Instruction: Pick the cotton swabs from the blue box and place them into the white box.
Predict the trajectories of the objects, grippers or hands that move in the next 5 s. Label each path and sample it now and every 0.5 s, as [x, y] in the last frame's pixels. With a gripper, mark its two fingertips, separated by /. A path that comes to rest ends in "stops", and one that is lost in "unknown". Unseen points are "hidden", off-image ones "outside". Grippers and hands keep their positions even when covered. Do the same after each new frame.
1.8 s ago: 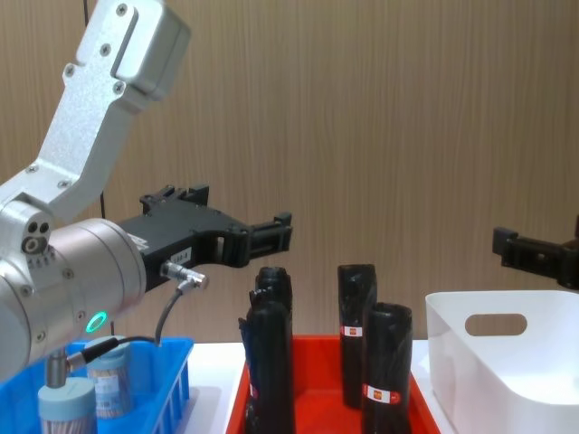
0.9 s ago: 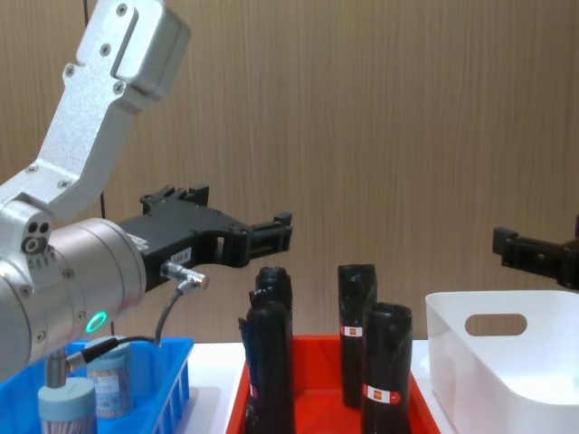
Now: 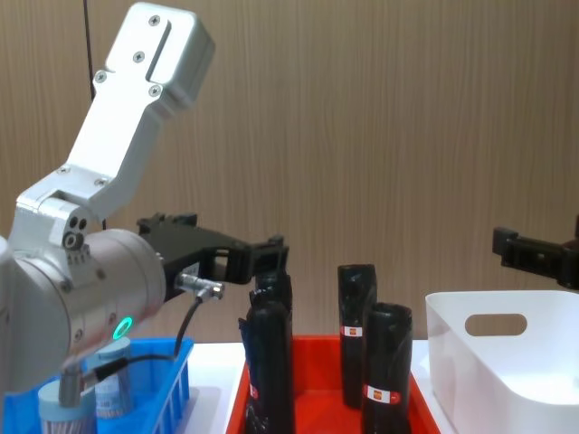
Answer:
cotton swab jar with blue lid: [69, 420] [69, 420] [69, 420] [69, 420] [69, 420] [69, 420] [69, 420] [73, 415] [79, 409] [107, 357] [147, 306]
left gripper: [281, 252]/[192, 224] [224, 272]/[127, 252] [167, 297]/[67, 284] [126, 322]/[26, 314] [111, 342]/[17, 337] [115, 364]/[27, 359] [126, 388]/[44, 379] [124, 392]/[53, 382] [119, 391]/[61, 382] [144, 341]/[87, 332] [185, 292]/[127, 282]

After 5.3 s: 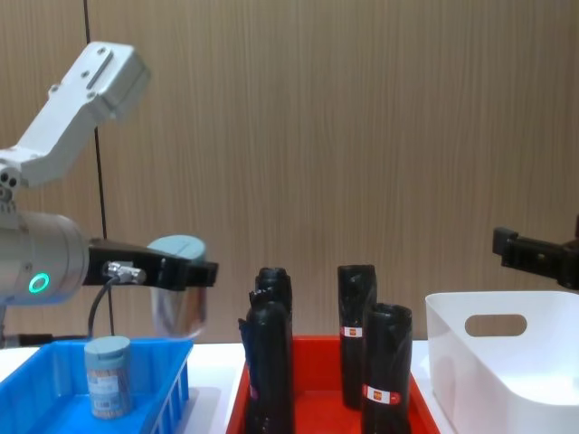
cotton swab jar with blue lid: [178, 287] [220, 276] [263, 265] [298, 265] [328, 272] [353, 278] [356, 280] stops
left gripper: [214, 274]/[160, 264] [255, 259]/[206, 250] [296, 244]/[252, 236] [330, 242]/[289, 235] [359, 249]/[320, 241] [382, 254]/[345, 247] [385, 257]/[347, 248] stops
right gripper: [497, 241]/[577, 227] [497, 241]/[577, 227] [497, 241]/[577, 227] [497, 241]/[577, 227] [497, 241]/[577, 227] [495, 241]/[576, 227] [486, 245]/[564, 229] [478, 250]/[553, 231] [452, 273]/[512, 248] [419, 302]/[467, 270] [390, 323]/[431, 288]

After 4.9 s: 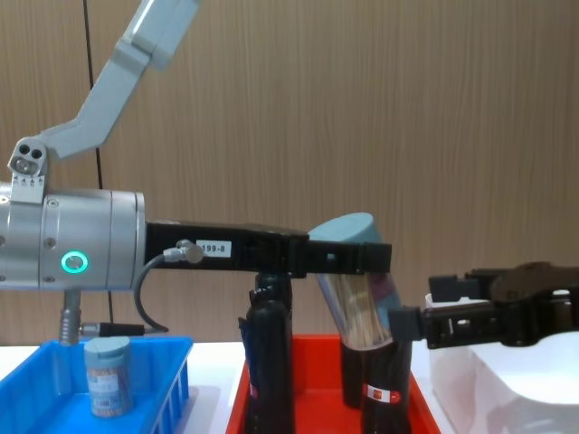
cotton swab jar with blue lid: [358, 281] [358, 281] [354, 282] [350, 282] [353, 284] [352, 284] [351, 284] [351, 284] [350, 283] [346, 279] [348, 277]
right gripper: [393, 324]/[433, 288] [379, 321]/[421, 287] [365, 322]/[408, 289] [352, 323]/[395, 291] [344, 321]/[389, 289] [338, 320]/[387, 290] [335, 323]/[384, 294] [332, 322]/[378, 295] [328, 317]/[370, 294] [324, 308]/[357, 291] [325, 303]/[353, 288]

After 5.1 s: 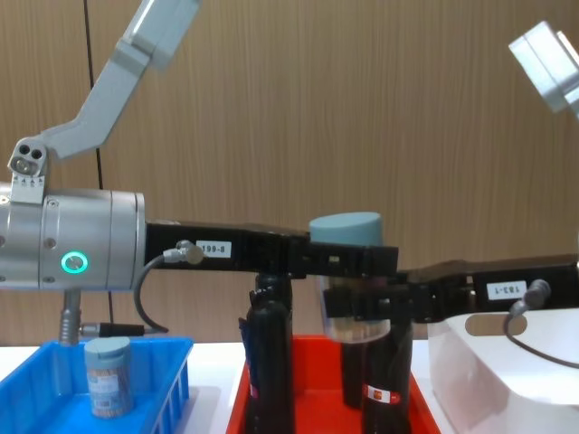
cotton swab jar with blue lid: [350, 278] [385, 279] [434, 271] [489, 265] [539, 276] hidden hidden hidden hidden hidden hidden
left gripper: [394, 261]/[339, 245] [394, 261]/[339, 245] [394, 261]/[339, 245] [394, 261]/[339, 245] [394, 261]/[339, 245] [394, 261]/[339, 245] [391, 264]/[334, 246] [373, 263]/[312, 241] [352, 261]/[285, 234] [330, 259]/[259, 227] [306, 246]/[228, 212]
right gripper: [327, 303]/[356, 288] [362, 304]/[390, 289] [412, 295]/[440, 281] [466, 288]/[497, 276] [516, 297]/[550, 286] [535, 311]/[575, 299] [530, 313]/[577, 301] [519, 292]/[577, 280] [508, 266]/[577, 253] [497, 241]/[577, 227] [497, 241]/[577, 227]

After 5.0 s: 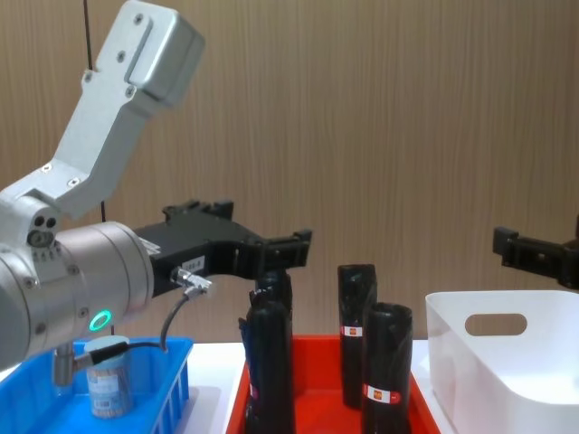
left gripper: [306, 246]/[228, 212] [288, 231]/[204, 196] stops
right gripper: [497, 241]/[577, 227] [497, 241]/[577, 227] [497, 241]/[577, 227] [476, 252]/[555, 236] [435, 277]/[508, 260] [400, 302]/[469, 284] [388, 319]/[455, 301] [375, 336]/[441, 317] [365, 338]/[427, 320] [356, 341]/[409, 323] [358, 337]/[400, 323]

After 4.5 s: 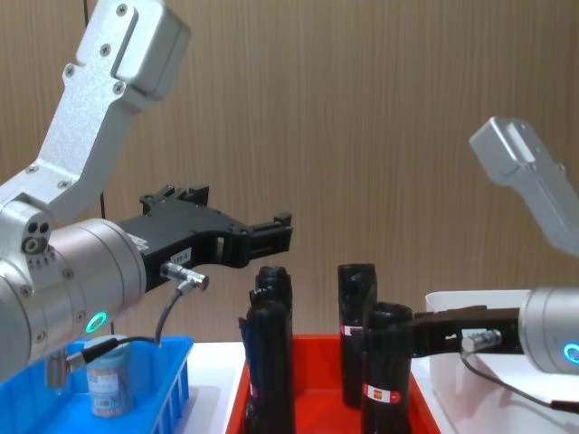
black garbage bag roll: [386, 372] [386, 370] [392, 345] [410, 284] [428, 224] [467, 210] [510, 233] [542, 286] [553, 352] [564, 382] [566, 388]
right gripper: [356, 341]/[409, 323] [358, 337]/[400, 323] [370, 307]/[404, 296] [396, 238]/[428, 230] [422, 168]/[451, 163] [463, 154]/[493, 150] [505, 180]/[535, 175] [530, 223]/[565, 216] [523, 236]/[577, 228] [519, 241]/[577, 232] [511, 244]/[577, 233]

